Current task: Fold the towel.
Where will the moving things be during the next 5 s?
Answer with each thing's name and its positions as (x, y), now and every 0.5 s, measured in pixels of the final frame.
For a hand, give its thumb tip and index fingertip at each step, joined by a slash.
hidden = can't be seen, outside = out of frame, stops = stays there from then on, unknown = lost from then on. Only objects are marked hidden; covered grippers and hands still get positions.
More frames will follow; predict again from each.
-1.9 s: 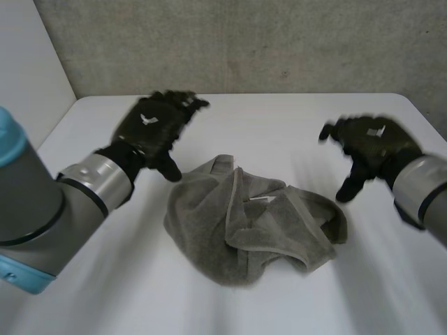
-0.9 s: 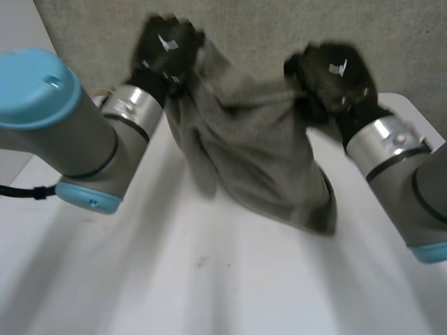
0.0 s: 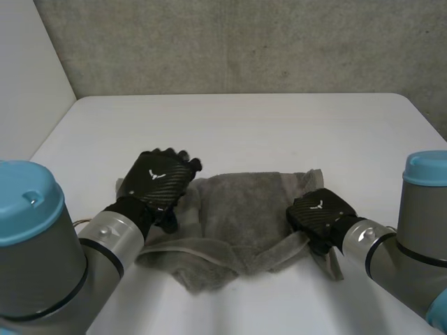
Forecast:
grey towel: (227, 223) (227, 223) (234, 209) (230, 143) (244, 202) (244, 204) (244, 205) (248, 204) (253, 200) (252, 191) (246, 179)
left black-gloved robot hand: (171, 229)/(198, 166) (158, 269)/(180, 225) (159, 194)/(172, 159) (162, 183)/(182, 147) (168, 253)/(191, 209) (157, 256)/(180, 218) (146, 258)/(169, 226) (135, 231)/(155, 206) (123, 184)/(139, 168) (119, 175)/(134, 158) (119, 192)/(135, 168)
right black-gloved robot hand: (313, 246)/(291, 219) (328, 244)/(309, 216) (327, 194)/(310, 167) (331, 167)/(312, 138) (341, 234)/(321, 211) (345, 232)/(326, 210) (350, 230)/(331, 208) (358, 210)/(338, 190) (369, 180)/(347, 161) (371, 178)/(351, 159) (367, 195)/(352, 176)

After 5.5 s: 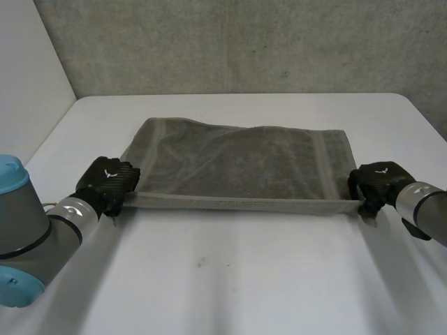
grey towel: (241, 166) (243, 170) (244, 171) (248, 194) (258, 204) (256, 188) (265, 183) (281, 185) (298, 188) (292, 190) (272, 192)
left black-gloved robot hand: (119, 208)/(136, 178) (120, 216)/(135, 188) (105, 213)/(117, 184) (80, 241)/(107, 202) (112, 208)/(134, 183) (129, 176)/(151, 136) (133, 173)/(155, 125) (129, 191)/(152, 138) (125, 209)/(148, 151) (123, 215)/(147, 155) (124, 215)/(148, 155)
right black-gloved robot hand: (363, 211)/(353, 193) (378, 207)/(369, 192) (386, 205)/(378, 191) (417, 230)/(400, 218) (409, 200)/(388, 181) (386, 178)/(365, 141) (391, 175)/(373, 134) (414, 183)/(402, 149) (438, 192)/(431, 165) (379, 203)/(365, 172) (265, 217)/(238, 174)

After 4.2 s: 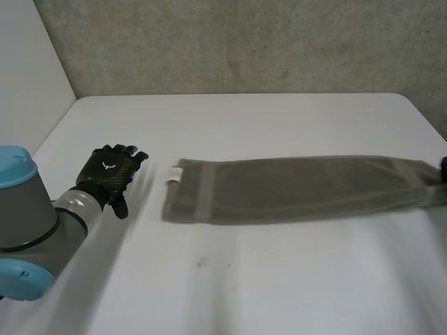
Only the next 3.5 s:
grey towel: (305, 188) (284, 191) (264, 193) (264, 193) (255, 194) (235, 194) stops
left black-gloved robot hand: (123, 216)/(147, 156) (124, 215)/(148, 155) (124, 215)/(149, 154) (166, 201)/(192, 136) (163, 197)/(187, 129) (160, 179)/(178, 107) (188, 194)/(204, 125) (208, 232)/(221, 172)
right black-gloved robot hand: (446, 195)/(442, 171) (334, 209)/(314, 173) (220, 222)/(186, 174) (331, 235)/(312, 194) (293, 220)/(273, 195) (235, 217)/(210, 174) (269, 209)/(248, 147) (268, 217)/(251, 161)

